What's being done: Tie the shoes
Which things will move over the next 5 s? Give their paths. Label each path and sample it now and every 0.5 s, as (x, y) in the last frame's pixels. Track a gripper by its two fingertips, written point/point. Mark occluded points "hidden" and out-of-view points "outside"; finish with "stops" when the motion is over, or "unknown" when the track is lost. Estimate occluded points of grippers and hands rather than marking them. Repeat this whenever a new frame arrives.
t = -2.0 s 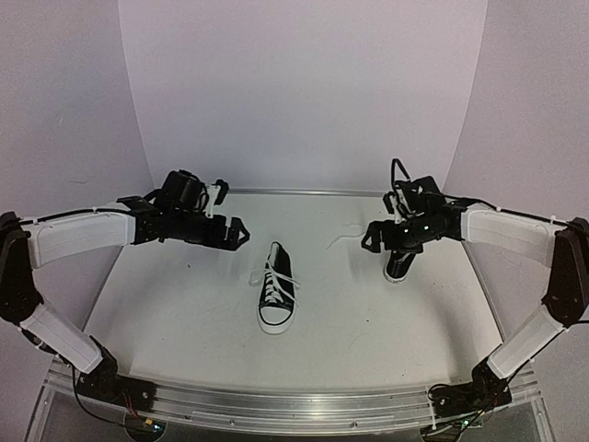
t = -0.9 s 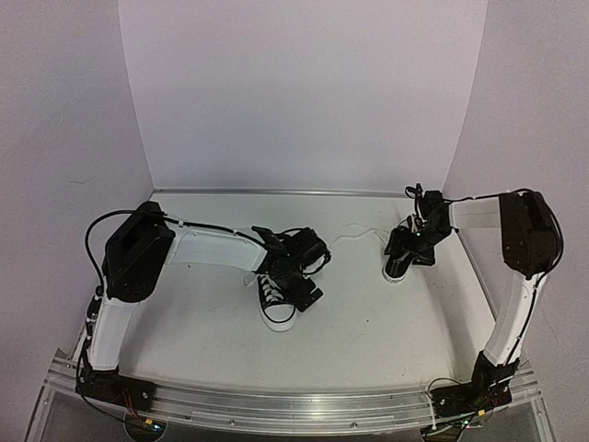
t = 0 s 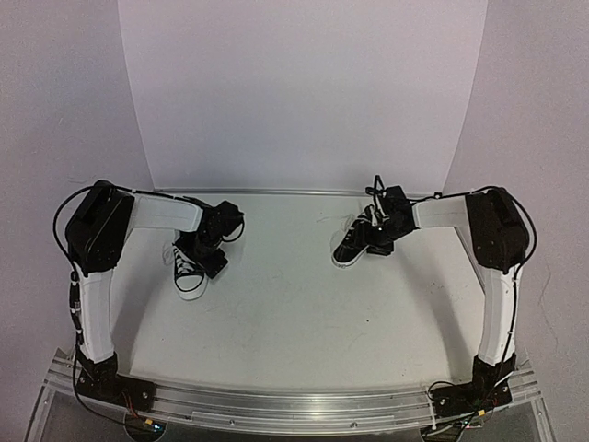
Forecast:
black sneaker with white laces: (353, 239) (315, 255) (297, 298) (291, 316) (287, 327) (288, 324) stops
left gripper: (219, 274)/(227, 262) (223, 251)/(234, 230) (243, 267)/(246, 257) (254, 286)/(257, 279) (264, 297)/(266, 293) (271, 293)/(273, 289) (278, 288)/(280, 284) (282, 280)/(284, 276) (276, 265)/(278, 258) (277, 270)/(280, 265) (277, 262)/(281, 259)
right gripper: (350, 245)/(352, 239) (330, 265)/(331, 255) (311, 295)/(314, 287) (304, 286)/(305, 280) (300, 282)/(300, 277) (303, 284)/(302, 279) (305, 286)/(304, 282) (309, 286)/(307, 282) (314, 279)/(314, 275) (321, 271)/(321, 267) (345, 259)/(345, 255)

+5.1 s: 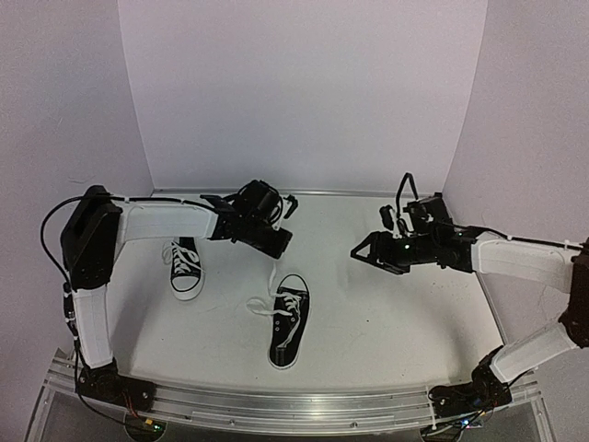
black sneaker with white laces: (289, 320) (289, 320) (289, 320) (289, 320) (289, 320) (292, 320) (296, 319) (296, 319) (298, 313) (307, 315) (314, 318)
left gripper: (277, 259)/(281, 256) (370, 286)/(372, 282) (345, 301)/(347, 295) (279, 287)/(280, 282) (255, 327)/(258, 320) (273, 338)/(279, 327) (277, 335)/(283, 324) (265, 332)/(274, 314) (268, 332)/(276, 313) (284, 334)/(290, 315) (291, 339)/(298, 322)
right gripper: (351, 256)/(351, 252) (392, 235)/(393, 230) (379, 258)/(380, 254) (334, 291)/(335, 287) (292, 318)/(293, 313) (292, 318)/(293, 312) (293, 319)/(294, 313) (297, 319)/(297, 313) (302, 312)/(303, 306) (310, 315)/(311, 308) (312, 317)/(313, 311)

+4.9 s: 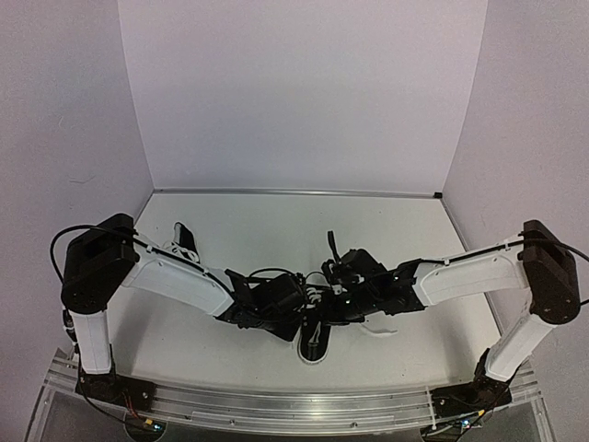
left gripper: (294, 339)/(301, 322) (270, 336)/(278, 317) (255, 319)/(263, 301) (258, 306)/(263, 295) (260, 302)/(265, 294) (260, 305)/(265, 296) (258, 315)/(263, 305) (256, 329)/(260, 319) (252, 325)/(259, 311) (243, 306)/(245, 301) (244, 323)/(245, 320)
right gripper: (313, 317)/(314, 310) (308, 317)/(309, 311) (311, 299)/(311, 294) (367, 338)/(367, 332) (366, 333)/(362, 325) (368, 332)/(364, 325) (369, 337)/(367, 332) (375, 335)/(373, 330) (372, 299)/(371, 294) (331, 226)/(331, 221) (251, 269)/(250, 265)

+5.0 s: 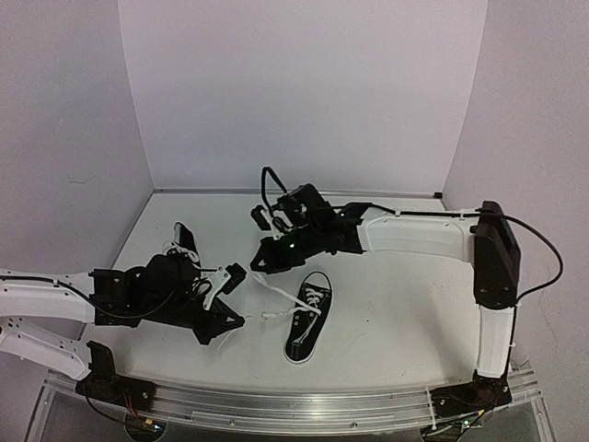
left gripper: (244, 323)/(245, 320) (248, 332)/(248, 329) (294, 291)/(295, 287) (295, 271)/(296, 268) (295, 270)/(296, 267) (295, 269)/(296, 266) (296, 269)/(297, 266) (300, 273)/(300, 270) (302, 274)/(303, 271) (305, 272)/(306, 269) (308, 273)/(309, 271)
right gripper: (251, 269)/(250, 265) (245, 275)/(237, 271) (312, 279)/(310, 274) (325, 292)/(322, 287) (320, 298)/(318, 293) (314, 304)/(311, 298) (308, 309)/(306, 302) (309, 301)/(307, 296) (311, 303)/(309, 297) stops

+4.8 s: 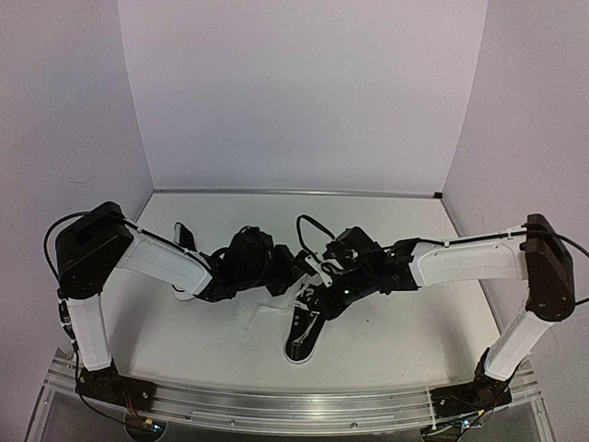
left gripper: (307, 271)/(308, 268) (308, 276)/(309, 273) (309, 282)/(310, 279) (310, 287)/(310, 284) (308, 291)/(309, 289) (306, 296)/(307, 293) (305, 299)/(306, 296) (307, 299)/(308, 296) (305, 302)/(307, 295) (301, 306)/(305, 293) (295, 302)/(303, 285)
right gripper: (308, 307)/(306, 301) (309, 306)/(307, 300) (310, 305)/(308, 300) (309, 307)/(307, 301) (306, 313)/(304, 307) (302, 319)/(301, 313) (299, 323)/(298, 317) (296, 322)/(295, 316) (297, 317)/(296, 312) (299, 312)/(299, 308) (303, 311)/(303, 307)

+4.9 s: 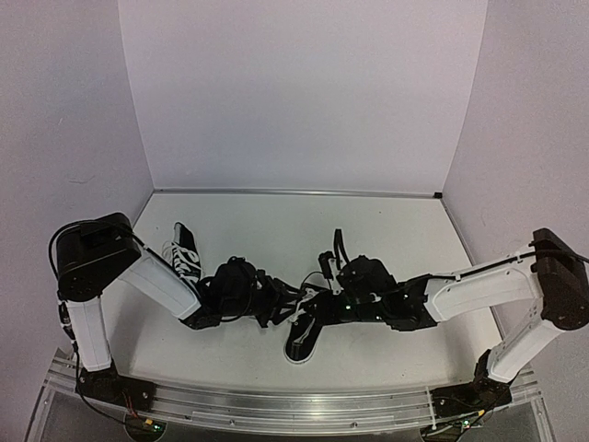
left gripper: (298, 308)/(304, 292) (282, 278)/(301, 259) (275, 245)/(302, 223) (269, 238)/(281, 225) (258, 282)/(260, 278) (264, 314)/(266, 310) (278, 325)/(281, 321) (253, 292)/(255, 285) (249, 297)/(253, 288) (277, 318)/(279, 314) (287, 326)/(288, 321)
right gripper: (301, 308)/(301, 305) (312, 320)/(312, 316) (320, 330)/(320, 326) (326, 334)/(326, 330) (330, 336)/(330, 333) (332, 337)/(332, 333) (332, 336)/(332, 332) (343, 332)/(343, 328) (349, 334)/(349, 329) (328, 330)/(327, 321) (325, 327)/(324, 319)

